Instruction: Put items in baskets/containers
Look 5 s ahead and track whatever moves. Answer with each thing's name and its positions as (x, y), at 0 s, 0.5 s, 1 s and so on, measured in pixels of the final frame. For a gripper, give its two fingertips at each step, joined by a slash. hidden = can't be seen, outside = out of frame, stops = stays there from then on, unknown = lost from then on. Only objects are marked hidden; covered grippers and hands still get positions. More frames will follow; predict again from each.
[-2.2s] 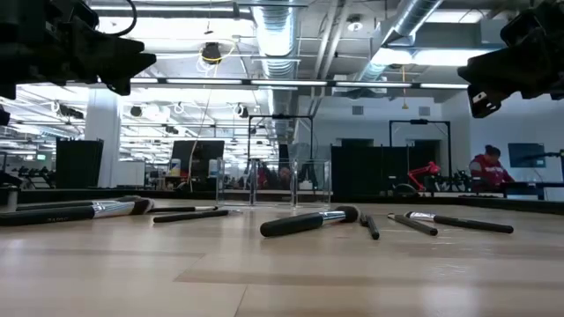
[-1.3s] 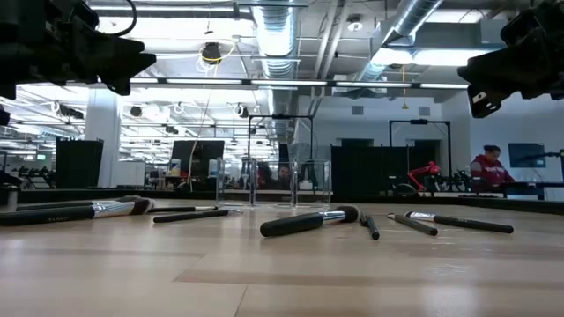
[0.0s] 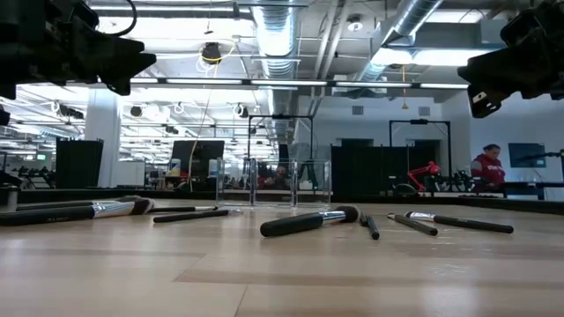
robot's left gripper: (155, 59)/(144, 49) (155, 59)/(144, 49) (155, 59)/(144, 49) (155, 57)/(144, 47) (154, 49)/(143, 37) (168, 88)/(165, 76) (190, 107)/(191, 98) (201, 104)/(206, 97) (218, 129)/(223, 122) stops
robot's right gripper: (467, 67)/(460, 73) (467, 68)/(460, 73) (467, 68)/(460, 73) (467, 68)/(460, 73) (467, 68)/(460, 74) outside/(460, 6) (434, 56)/(432, 62) (407, 77)/(407, 86) (350, 114)/(353, 122) (306, 144)/(311, 150) (303, 123)/(307, 130)

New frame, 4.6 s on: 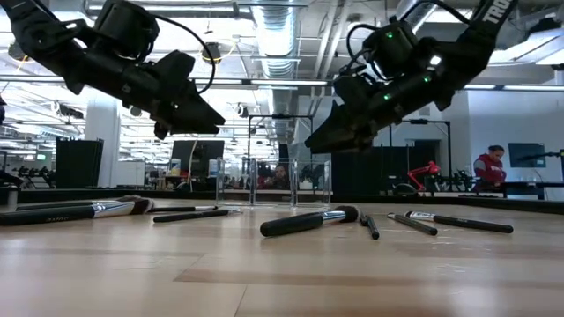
brown-bristled blush brush: (79, 204) (79, 204) (79, 204) (79, 204) (78, 204) (102, 187) (181, 133) (238, 103) (246, 137) (249, 161) (246, 166)
robot's left gripper: (219, 131)/(224, 123) (215, 134)/(219, 124) (166, 153)/(171, 147) (97, 190)/(101, 185) (95, 206)/(100, 206) (111, 207)/(114, 207) (204, 100)/(206, 97) (257, 97)/(260, 96) (265, 139)/(268, 138) (262, 128)/(271, 125) (251, 65)/(258, 60)
robot's right gripper: (305, 145)/(310, 151) (303, 123)/(307, 129) (303, 123)/(306, 129) (303, 123)/(307, 130) (303, 122)/(306, 129) (303, 122)/(306, 129) (297, 110)/(300, 118) (287, 90)/(291, 96) (295, 101)/(300, 105) (292, 101)/(295, 106) (345, 162)/(348, 168)

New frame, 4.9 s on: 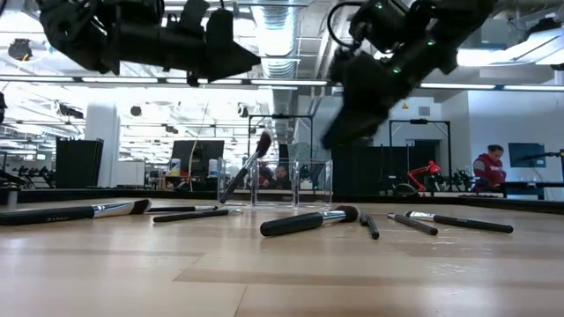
medium flat makeup brush: (459, 222) (459, 222) (459, 222) (467, 216) (393, 136) (307, 106) (307, 129) (307, 153) (307, 176) stops
robot's left gripper: (252, 66)/(260, 61) (251, 69)/(257, 64) (251, 72)/(257, 67) (251, 78)/(257, 73) (251, 77)/(257, 73) (253, 75)/(257, 71) (253, 74)/(257, 71) (248, 95)/(251, 92) (206, 146)/(208, 142) (128, 187)/(130, 182) (129, 210)/(132, 208)
robot's right gripper: (323, 145)/(324, 150) (398, 185)/(407, 190) (408, 209)/(421, 211) (410, 229)/(411, 229) (358, 117)/(358, 117) (286, 79)/(286, 79) (273, 123)/(274, 123) (269, 113)/(276, 114) (284, 66)/(290, 69) (285, 70)/(290, 72) (285, 70)/(290, 73)

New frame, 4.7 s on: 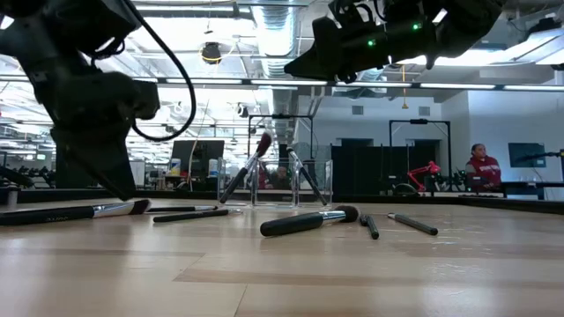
large angled makeup brush: (73, 213) (75, 210) (96, 203) (154, 188) (220, 151) (275, 122) (280, 134) (278, 159) (281, 173) stops
robot's left gripper: (128, 197)/(131, 193) (133, 215)/(136, 213) (144, 210)/(144, 210) (198, 172)/(198, 172) (260, 74)/(260, 74) (285, 96)/(285, 96) (288, 92)/(288, 92) (290, 131)/(291, 131) (282, 92)/(286, 92) (239, 56)/(241, 53) (234, 53)/(236, 50)
robot's right gripper: (285, 70)/(290, 73) (285, 71)/(290, 73) (285, 71)/(290, 73) (285, 71)/(290, 73) (291, 49)/(296, 51) (298, 45)/(304, 47) (300, 42)/(306, 45) (299, 44)/(306, 46) (289, 45)/(290, 48) (335, 93)/(302, 105) (323, 233)/(292, 235)

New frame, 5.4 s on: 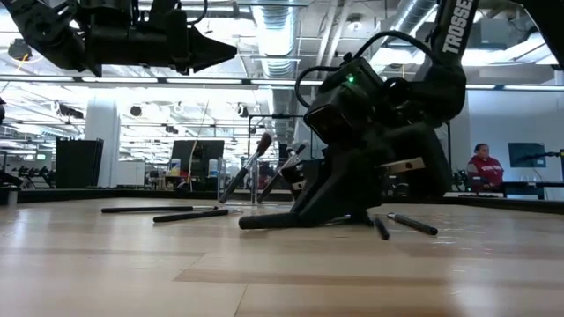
thick black powder brush: (303, 219) (312, 101) (340, 124) (321, 155) (324, 167) stops
long thin black brush: (159, 210) (159, 210) (159, 210) (159, 210) (159, 210) (159, 210) (159, 210) (159, 210) (159, 209) (159, 179) (173, 137)
fine-tipped black brush: (367, 219) (377, 218) stops
slim black makeup brush: (381, 227) (412, 229) stops
robot's left gripper: (234, 55)/(236, 52) (232, 74)/(233, 71) (232, 76)/(233, 73) (231, 79)/(232, 75) (230, 83)/(232, 79) (208, 123)/(206, 117) (172, 160)/(173, 157) (181, 207)/(183, 209) (172, 222)/(175, 224) (183, 202)/(183, 203) (215, 75)/(216, 74)
robot's right gripper: (309, 239)/(304, 238) (309, 106)/(307, 106) (339, 130)/(337, 128) (326, 156)/(322, 154) (331, 153)/(320, 146) (305, 65)/(294, 71) (272, 118)/(263, 120) (277, 93)/(268, 96) (283, 108)/(274, 115) (275, 174)/(268, 178) (273, 171)/(266, 175)

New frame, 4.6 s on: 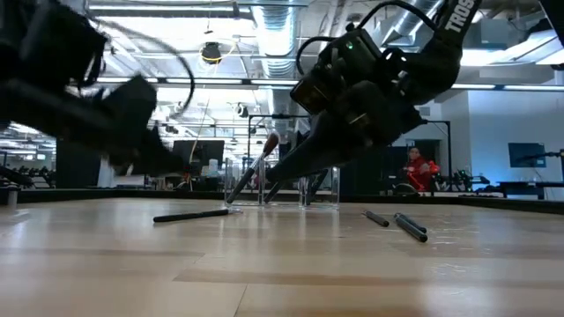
long thin black brush: (159, 172) (177, 128) (194, 84) (212, 41) (212, 41) (215, 54) (227, 93) (250, 137) (256, 163) (254, 169) (254, 169)
robot's left gripper: (195, 172)/(195, 172) (225, 75)/(225, 74) (236, 39)/(236, 38) (232, 26)/(232, 25) (232, 26)/(232, 25) (232, 26)/(232, 25) (231, 62)/(234, 57) (232, 68)/(235, 62) (236, 89)/(239, 81) (241, 139)/(247, 134) (233, 186)/(240, 187)
robot's right gripper: (274, 173)/(267, 177) (270, 168)/(264, 172) (266, 50)/(267, 58) (249, 23)/(249, 31) (243, 7)/(243, 15) (243, 13)/(243, 13) (257, 70)/(257, 70) (270, 113)/(270, 113) (262, 114)/(266, 117) (257, 112)/(260, 115) (255, 108)/(258, 111)

